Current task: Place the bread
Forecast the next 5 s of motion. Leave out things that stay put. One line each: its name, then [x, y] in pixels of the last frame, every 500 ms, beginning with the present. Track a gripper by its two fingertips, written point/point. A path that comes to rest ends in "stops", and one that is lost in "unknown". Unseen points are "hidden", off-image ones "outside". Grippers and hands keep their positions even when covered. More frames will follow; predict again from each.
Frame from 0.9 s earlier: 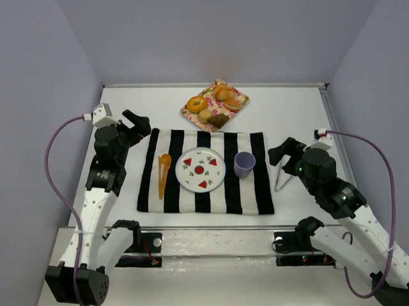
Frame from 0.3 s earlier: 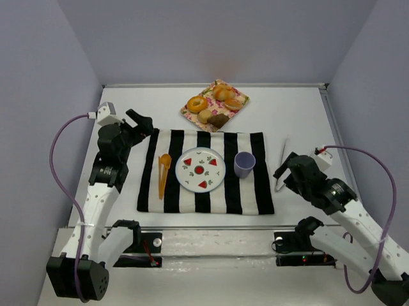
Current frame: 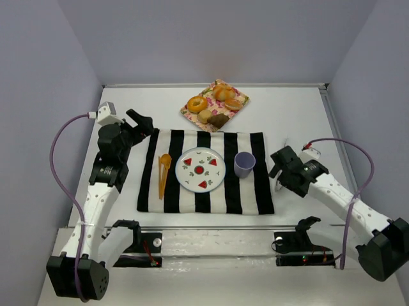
metal tongs: [289, 165] [289, 165] [289, 165] [293, 154] [278, 128] [251, 111] [249, 112] [244, 115] [240, 115] [234, 114] [225, 150]
brown croissant: [218, 120] [218, 120] [218, 120] [218, 120] [218, 120] [218, 120] [218, 120] [218, 119] [216, 117] [206, 115] [196, 147]
robot's right gripper: [278, 175]/[297, 187] [274, 171]/[293, 180] [278, 167]/[293, 177] [284, 166]/[289, 169] [278, 134]/[283, 135] [251, 121]/[258, 113] [254, 119]/[259, 107] [249, 121]/[253, 109] [246, 118]/[248, 110] [245, 114]/[247, 108] [226, 156]/[228, 150]

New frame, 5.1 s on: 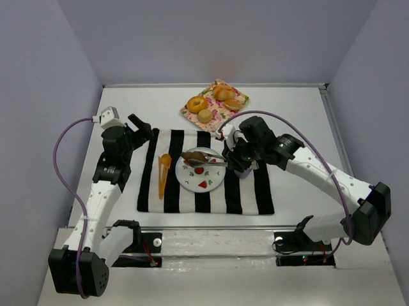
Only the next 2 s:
metal tongs: [222, 162] [223, 163] [266, 144] [287, 141] [286, 155]
brown croissant: [194, 157] [203, 164] [206, 163] stops
robot's right gripper: [228, 166]/[231, 160] [225, 171]/[231, 162] [257, 125]/[262, 125] [285, 153]/[294, 157] [293, 132]/[313, 142]

